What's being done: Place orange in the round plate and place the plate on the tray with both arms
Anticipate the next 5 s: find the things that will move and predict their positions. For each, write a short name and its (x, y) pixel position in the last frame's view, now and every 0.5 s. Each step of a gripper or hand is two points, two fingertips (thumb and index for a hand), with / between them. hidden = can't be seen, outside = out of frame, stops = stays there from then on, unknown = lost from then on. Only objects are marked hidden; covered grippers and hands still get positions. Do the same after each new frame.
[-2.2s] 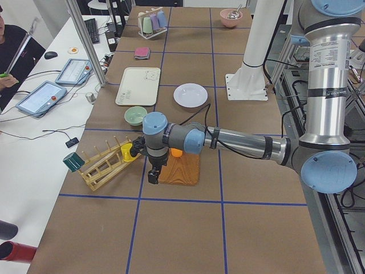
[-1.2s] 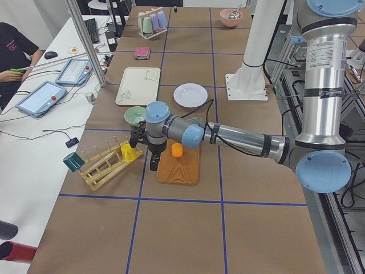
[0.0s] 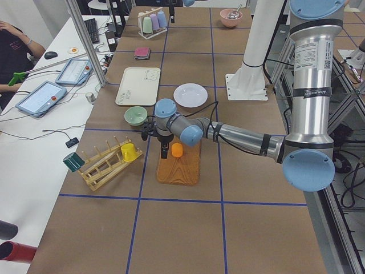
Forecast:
orange fruit: (177, 150) (177, 150) (177, 150) (177, 150) (177, 150) (177, 150) (178, 148) (176, 138) (179, 109) (184, 93) (188, 92)
left gripper: (164, 158)/(164, 155) (166, 156)/(167, 152) (169, 153)/(169, 150) (171, 151)/(172, 147) (173, 154)/(173, 148) (174, 155)/(175, 148) (175, 154)/(176, 146) (175, 144)/(175, 136) (179, 114)/(179, 106) (185, 98)/(185, 90) (190, 97)/(188, 90)
right gripper: (173, 23)/(173, 21) (177, 36)/(178, 33) (182, 48)/(183, 46) (186, 60)/(187, 57) (187, 62)/(188, 60) (187, 65)/(188, 62) (186, 67)/(187, 64) (184, 70)/(185, 68) (186, 75)/(187, 73) (190, 81)/(191, 79) (192, 85)/(193, 82)
human hand on the right: (1, 28)/(0, 22) (5, 28)/(5, 22) (8, 28)/(9, 22) (11, 28)/(13, 22) (9, 29)/(10, 24) (7, 31)/(7, 26) (2, 36)/(2, 29) stops

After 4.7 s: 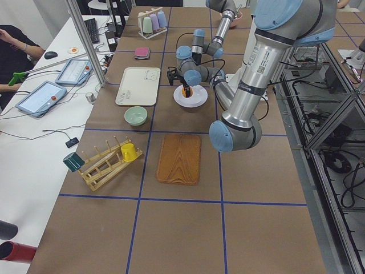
orange fruit: (187, 91) (189, 92) (191, 93) (193, 94) (196, 96) (194, 98) (184, 98) (174, 96) (164, 91) (152, 84) (137, 80)
round white plate: (190, 95) (190, 96) (190, 97) (190, 98) (190, 98) (189, 97) (185, 95) (177, 92) (169, 86) (158, 80) (144, 76)
left gripper: (188, 96)/(187, 89) (190, 97)/(189, 90) (192, 98)/(190, 91) (194, 99)/(192, 91) (193, 96)/(191, 90) (193, 94)/(191, 88) (194, 91)/(192, 86) (191, 95)/(191, 90) (188, 99)/(189, 94) (184, 104)/(185, 99) (178, 111)/(179, 107)
right gripper: (192, 83)/(193, 81) (193, 85)/(194, 83) (193, 87)/(194, 85) (193, 89)/(194, 86) (193, 89)/(194, 86) (192, 87)/(192, 84) (188, 84)/(188, 81) (181, 79)/(181, 77) (175, 73)/(175, 71) (167, 67)/(166, 65) (156, 66)/(154, 64)

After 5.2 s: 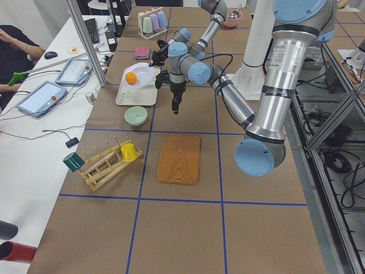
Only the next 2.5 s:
orange fruit: (131, 78) (132, 81) (133, 83) (136, 83) (139, 81) (143, 80)
green-handled reacher stick: (54, 65) (54, 65) (54, 64) (44, 60) (29, 57) (15, 54)
left gripper: (175, 114)/(176, 110) (175, 114)/(176, 110) (174, 114)/(176, 111) (170, 121)/(172, 119) (164, 130)/(167, 131) (159, 139)/(162, 143)
right gripper: (151, 66)/(149, 64) (149, 68)/(148, 66) (148, 69)/(147, 67) (152, 57)/(151, 55) (158, 39)/(158, 37) (163, 22)/(165, 21)
human hand on the left: (15, 86)/(21, 84) (18, 80)/(24, 80) (20, 74)/(27, 76) (17, 74)/(24, 77) (14, 77)/(22, 81) (11, 80)/(19, 86)

